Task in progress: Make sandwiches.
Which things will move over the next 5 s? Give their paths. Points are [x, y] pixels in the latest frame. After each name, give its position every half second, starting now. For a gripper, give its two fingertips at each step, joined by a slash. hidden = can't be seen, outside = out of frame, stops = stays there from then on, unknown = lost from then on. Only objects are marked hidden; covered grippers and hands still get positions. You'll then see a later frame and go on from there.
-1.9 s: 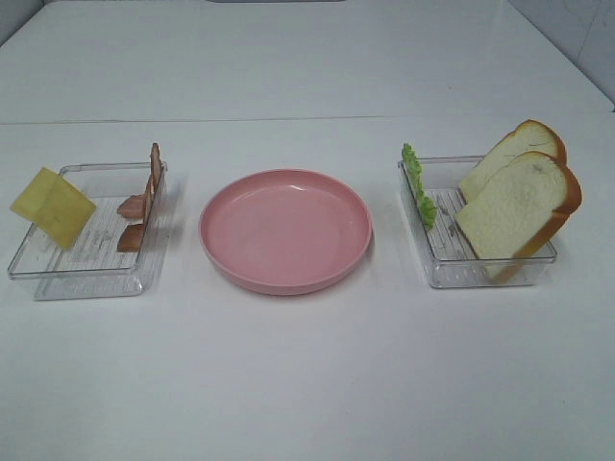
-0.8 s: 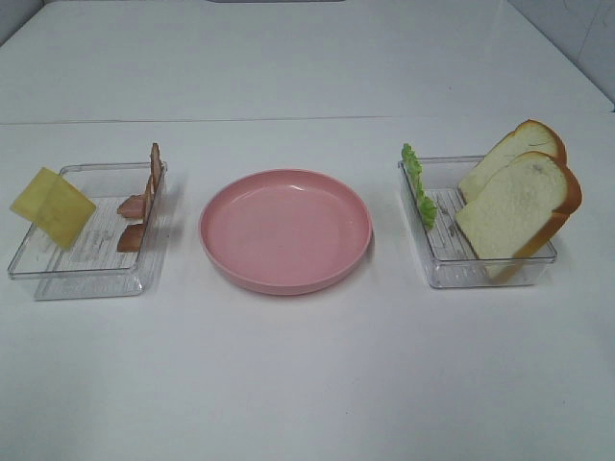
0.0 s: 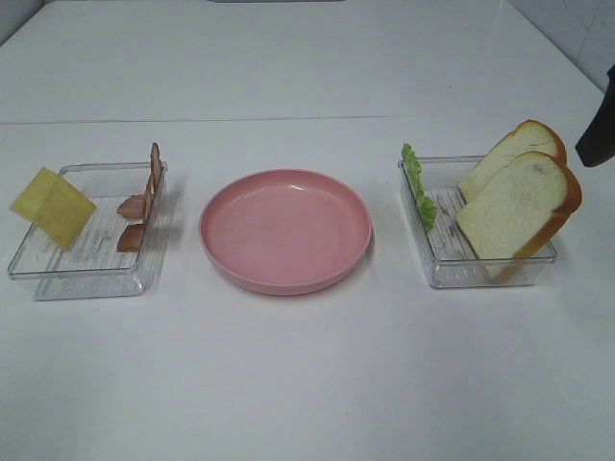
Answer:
slice of white bread: [518, 215] [518, 215] [518, 215] [516, 214] [513, 213] [514, 211] [529, 168] [517, 79] [407, 92] [300, 133] [276, 150]
right gripper: [585, 165]/[613, 170] [547, 173]/[610, 178] [533, 194]/[596, 197] [526, 202]/[576, 201] [521, 204]/[555, 199] [521, 203]/[552, 197] [537, 154]/[570, 148] [528, 57]/[562, 54] [417, 79]/[447, 81] [310, 126]/[338, 133] [290, 143]/[314, 155]

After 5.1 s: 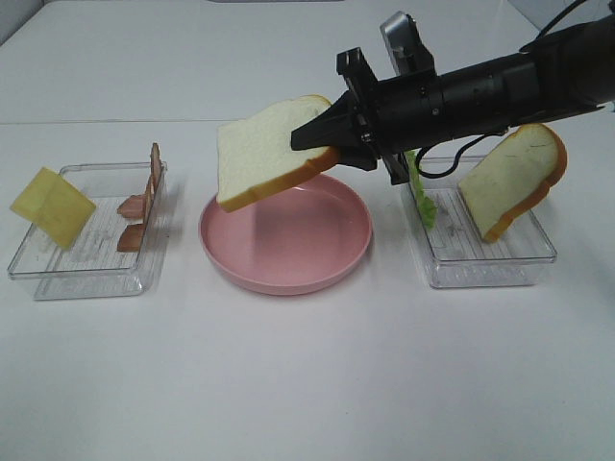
slice of white bread: [277, 152] [274, 195] [277, 207] [277, 208] [281, 222] [282, 219] [287, 227] [289, 227] [294, 222] [294, 225] [289, 232]
right gripper: [292, 145]/[314, 158] [287, 187]/[308, 201] [289, 200]/[309, 212] [288, 199]/[310, 214] [281, 190]/[317, 223] [281, 179]/[314, 212] [288, 203]/[328, 231] [296, 208]/[333, 231] [308, 185]/[341, 205] [326, 166]/[362, 182] [362, 141]/[403, 150]

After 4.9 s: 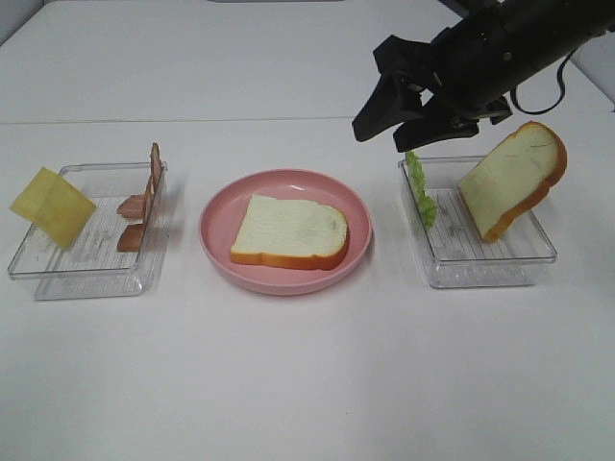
green lettuce leaf: [419, 188] [419, 188] [419, 188] [419, 188] [419, 188] [420, 189] [413, 142] [382, 114] [332, 155] [262, 159] [230, 184]
right gripper: [357, 139]/[398, 150] [375, 146]/[417, 152] [392, 152]/[436, 154] [405, 161]/[449, 159] [401, 175]/[438, 174] [405, 186]/[426, 184] [412, 136]/[418, 134] [387, 101]/[393, 99] [336, 131]/[343, 131] [271, 133]/[276, 137] [240, 162]/[245, 168]

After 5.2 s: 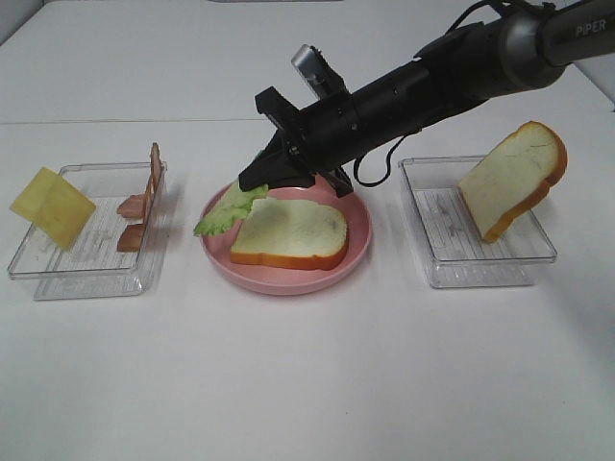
green lettuce leaf: [232, 205] [245, 214] [260, 217] [271, 216] [276, 216] [278, 221] [283, 223] stops
right gripper: [240, 184]/[245, 190] [251, 199]/[256, 203] [273, 206]/[278, 210] [286, 211]/[291, 215] [288, 212]/[294, 215] [291, 213]/[309, 214] [327, 198]/[369, 195] [420, 137]/[474, 122] outside outside outside

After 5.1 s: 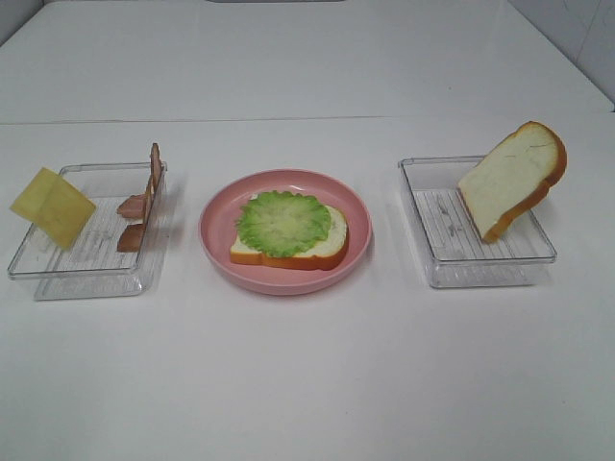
left gripper: outside outside outside outside outside outside outside outside [14, 198]/[102, 181] [59, 219]/[157, 200] [88, 212]/[179, 201]

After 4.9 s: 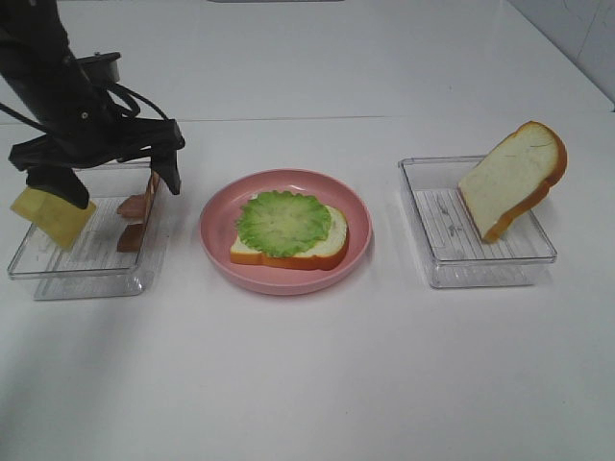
strip of bacon: [140, 218] [140, 218] [138, 218] [134, 213] [128, 202] [162, 155] [250, 162] [341, 172] [335, 204] [310, 212] [300, 221]
left gripper: [85, 207]/[177, 194] [96, 217]/[179, 212] [117, 212]/[162, 209] [135, 201]/[142, 202] [123, 191]/[130, 190] [158, 135]/[166, 129] [247, 142]/[253, 133] [340, 153]/[344, 142] [330, 187]/[335, 178] [292, 197]/[297, 187] [275, 212]/[280, 203]

